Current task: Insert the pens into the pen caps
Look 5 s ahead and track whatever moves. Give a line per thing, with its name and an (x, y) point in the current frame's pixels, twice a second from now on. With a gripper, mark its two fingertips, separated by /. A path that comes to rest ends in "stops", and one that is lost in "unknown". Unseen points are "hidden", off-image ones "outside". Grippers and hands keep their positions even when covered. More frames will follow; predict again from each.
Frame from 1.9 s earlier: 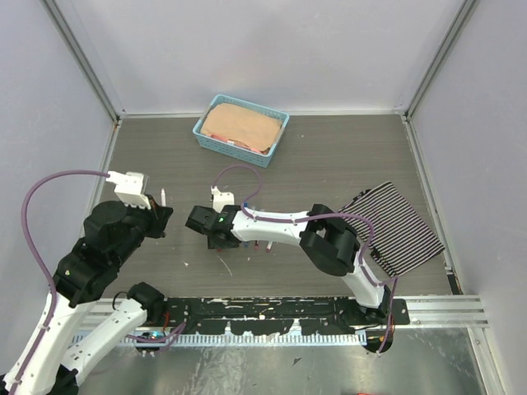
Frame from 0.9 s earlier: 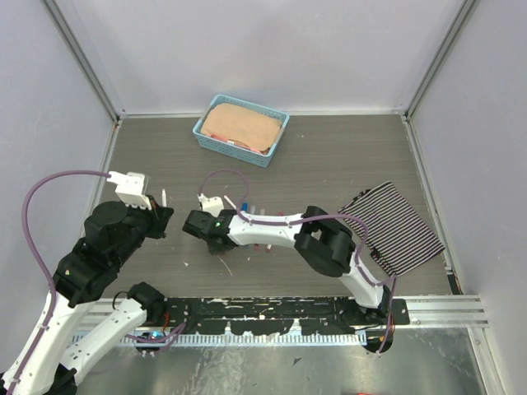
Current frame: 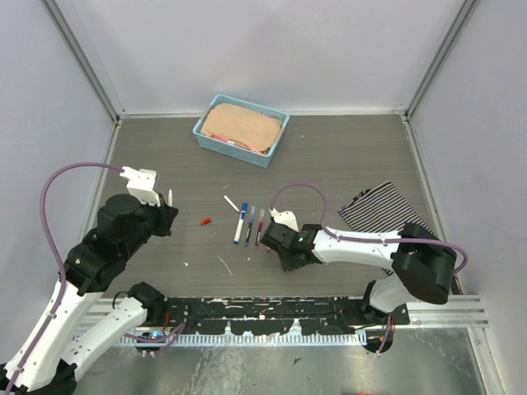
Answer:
white pen: (170, 205) (170, 205) (170, 205) (173, 206) (187, 203) (213, 203) (250, 224) stops
red pen cap: hidden (294, 269) (292, 269) (294, 264) (277, 219) (262, 199) (271, 190) (261, 195) (256, 197) stops
robot's left gripper: (174, 209)/(174, 209) (174, 209)/(174, 209) (174, 209)/(174, 209) (175, 209)/(175, 209) (190, 209)/(190, 209) (212, 207)/(212, 207) (256, 230)/(256, 230) (256, 224)/(256, 224) stops
robot's right gripper: (288, 265)/(292, 264) (289, 266)/(298, 264) (288, 268)/(296, 266) (291, 264)/(295, 263) (276, 226)/(280, 225) (261, 204)/(264, 203) (269, 191)/(272, 189) (259, 197)/(261, 195) (253, 200)/(256, 197) stops

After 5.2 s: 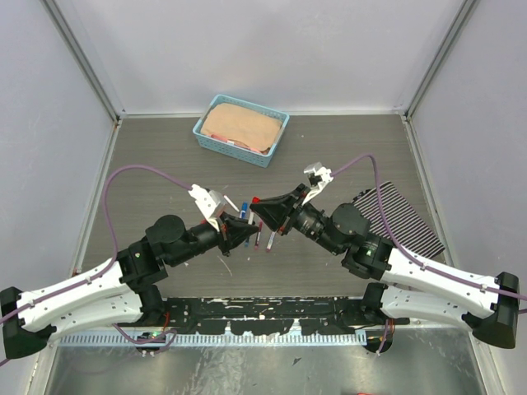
white pen: (249, 221) (247, 219) (242, 213) (242, 213) (243, 215) (244, 217) (247, 223) (252, 229) (256, 235) (256, 241) (254, 231)
red pen cap: (254, 201) (250, 199) (244, 197) (244, 197) hidden hidden hidden hidden hidden hidden (259, 219)
robot's left gripper: (256, 224)/(256, 224) (255, 222)/(255, 222) (248, 217)/(248, 217) (249, 217)/(249, 217) (250, 218)/(250, 218) (250, 218)/(250, 218) (254, 224)/(254, 224) (260, 231)/(260, 231) (258, 240)/(258, 240) (258, 246)/(258, 246) (258, 241)/(258, 241)
robot's right gripper: (252, 204)/(254, 202) (249, 204)/(252, 201) (251, 207)/(265, 193) (239, 184)/(253, 177) (236, 191)/(239, 189) (234, 195)/(237, 193) (242, 204)/(245, 202) (249, 212)/(252, 210) (250, 221)/(253, 220) (253, 226)/(255, 225) (250, 226)/(257, 223)

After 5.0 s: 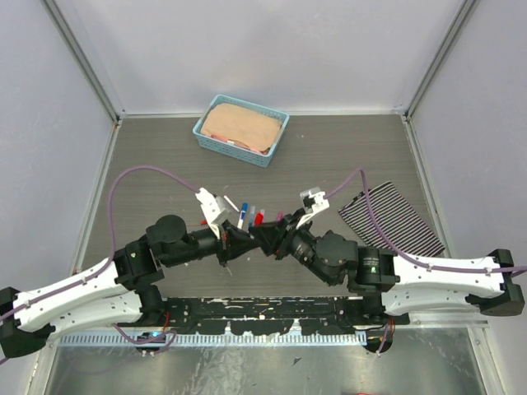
white pen: (254, 231) (240, 231) (239, 229) hidden hidden (286, 240) stops
red pen cap: (259, 219) (244, 217) (243, 215) hidden hidden hidden (291, 226) stops
robot's left gripper: (258, 240)/(258, 240) (239, 235)/(239, 235) (251, 234)/(251, 234) (284, 238)/(284, 238) (288, 242)/(288, 242) (282, 243)/(286, 244) (282, 237)/(288, 239) (250, 196)/(259, 197) (225, 197)/(234, 197) (226, 203)/(236, 201) (226, 205)/(235, 204)
robot's right gripper: (250, 227)/(257, 224) (269, 229)/(289, 219) (306, 201)/(326, 202) (347, 205)/(365, 208) (358, 212)/(377, 215) (357, 213)/(378, 216) (357, 214)/(378, 217) (352, 213)/(374, 216) stops

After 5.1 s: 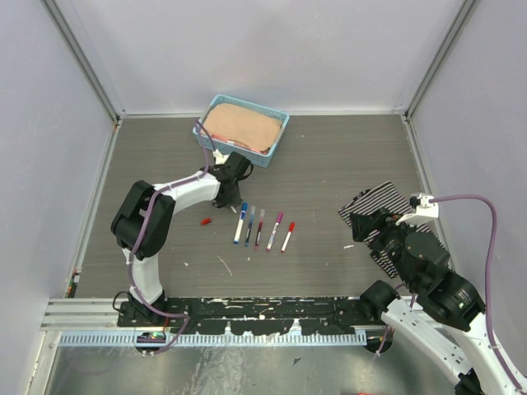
white pen: (230, 203) (230, 198) (242, 206) (254, 220) (257, 225) (259, 225) (264, 214) (264, 214) (259, 222) (259, 215) (259, 214)
robot's left gripper: (227, 204)/(233, 203) (226, 204)/(226, 204) (239, 196)/(239, 196) (254, 222)/(254, 222) (259, 222)/(259, 222) (260, 224)/(260, 224) (246, 217)/(256, 224) (215, 205)/(230, 210) (217, 197)/(236, 202) (240, 205)/(258, 213) (256, 209)/(266, 214)
robot's right gripper: (351, 214)/(373, 216) (350, 213)/(373, 216) (311, 202)/(329, 202) (269, 212)/(281, 213) (262, 209)/(270, 210) (263, 208)/(265, 208) (265, 201)/(266, 200) (260, 212)/(261, 209) (248, 232)/(247, 231) (249, 228)/(248, 228) (249, 228)/(248, 228)

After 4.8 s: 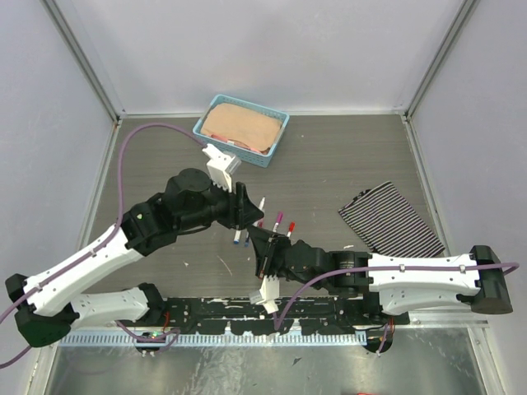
white pen: (259, 214) (259, 213) (234, 206) (218, 203) (218, 210) (217, 209) (216, 207) (215, 205) (218, 203) (221, 202) (194, 195)
robot's left gripper: (252, 208)/(263, 213) (265, 214)/(265, 215) (251, 211)/(251, 211) (220, 204)/(220, 204) (225, 210)/(225, 210) (223, 204)/(223, 204) (224, 204)/(224, 204) (222, 204)/(225, 205) (223, 203)/(226, 205) (228, 203)/(228, 203) (202, 194)/(202, 194)
robot's right gripper: (249, 228)/(248, 228) (250, 227)/(248, 227) (255, 232)/(245, 230) (247, 248)/(249, 234) (215, 231)/(229, 219) (210, 224)/(219, 221) (210, 221)/(215, 219) (212, 219)/(213, 219) (215, 216)/(217, 215) (217, 217)/(223, 214) (226, 219)/(243, 211)

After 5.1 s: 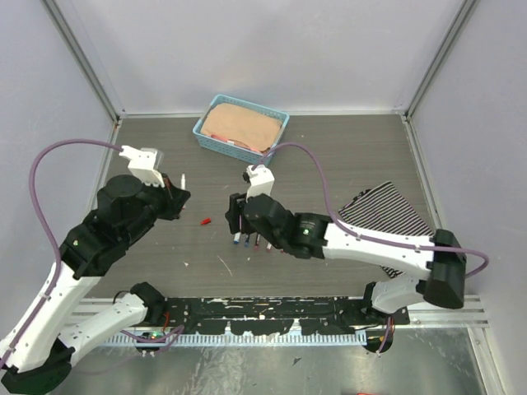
white pen: (183, 192) (158, 211) (160, 221) (161, 225) (161, 225) (162, 225) (161, 225) (157, 225) stops
red pen cap: (205, 221) (205, 221) hidden hidden hidden hidden hidden hidden hidden hidden (255, 276)
robot's left gripper: (186, 192)/(186, 192) (162, 208)/(162, 208) (163, 222)/(163, 222) (164, 224)/(164, 224) (165, 224)/(165, 224) (165, 224)/(165, 224) (165, 224)/(165, 224) (159, 223)/(159, 223) stops
robot's right gripper: (228, 214)/(245, 208) (204, 214)/(224, 216) (194, 217)/(214, 221) (199, 221)/(215, 224) (198, 217)/(210, 220) (200, 215)/(207, 216) (202, 220)/(205, 219) (227, 253)/(231, 251) (250, 267)/(253, 265) (249, 270)/(256, 265) (248, 272)/(254, 268)

